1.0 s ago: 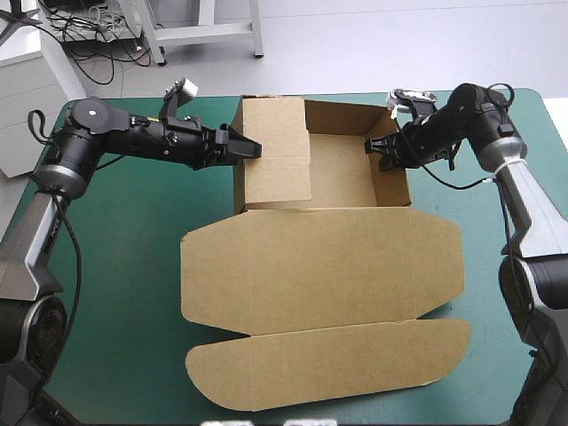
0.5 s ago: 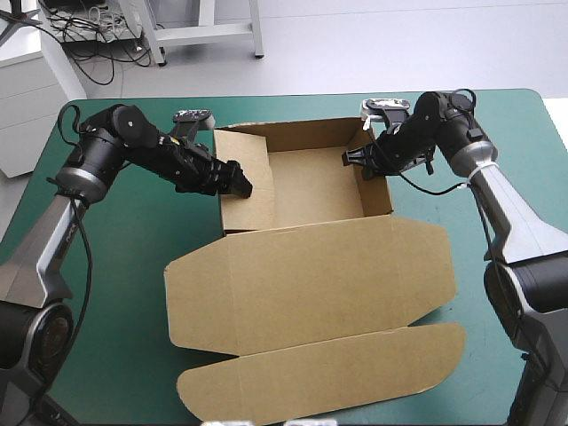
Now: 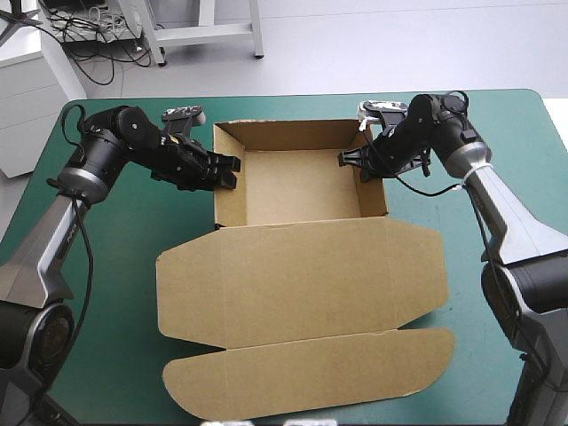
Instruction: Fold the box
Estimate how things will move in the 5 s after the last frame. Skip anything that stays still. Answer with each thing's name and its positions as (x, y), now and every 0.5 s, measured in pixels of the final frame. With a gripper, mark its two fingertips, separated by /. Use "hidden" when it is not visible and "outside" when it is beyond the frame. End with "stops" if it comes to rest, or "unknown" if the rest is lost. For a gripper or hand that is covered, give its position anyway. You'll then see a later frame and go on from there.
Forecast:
brown cardboard box: (304, 275) (290, 279) (304, 285) (307, 288) (308, 288) (308, 288) (308, 288) (308, 288) (313, 288) (332, 285) (463, 245)
left gripper: (233, 184)/(220, 184) (210, 192)/(204, 191) (226, 206)/(219, 205) (237, 210)/(223, 206) (234, 201)/(206, 194) (208, 174)/(179, 167) (181, 147)/(151, 140) (149, 225)/(119, 217) (128, 305)/(93, 294) (122, 359)/(77, 349) (122, 366)/(76, 356)
right gripper: (362, 179)/(371, 178) (353, 185)/(361, 184) (367, 196)/(375, 194) (369, 200)/(383, 198) (364, 194)/(390, 192) (366, 186)/(393, 185) (367, 178)/(395, 177) (364, 187)/(390, 185) (364, 203)/(380, 199) (382, 196)/(390, 194) (547, 184)/(555, 186)

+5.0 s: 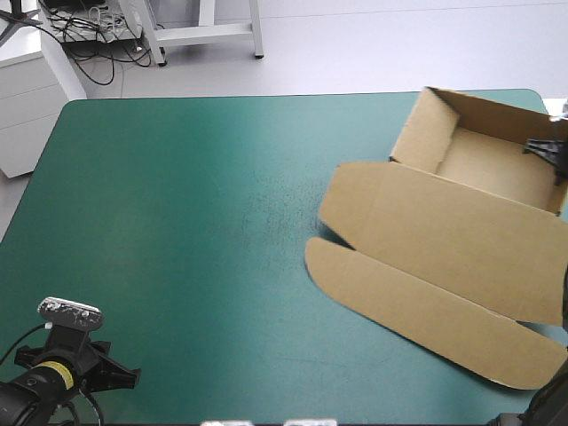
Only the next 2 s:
brown cardboard box: (471, 242) (506, 253) (508, 259) stops
left gripper: (122, 366)/(76, 356) (122, 365)/(76, 355) (118, 363)/(72, 353) (124, 359)/(78, 348) (129, 355)/(85, 342)
right gripper: (556, 184)/(564, 185) outside outside outside (501, 317)/(544, 315)

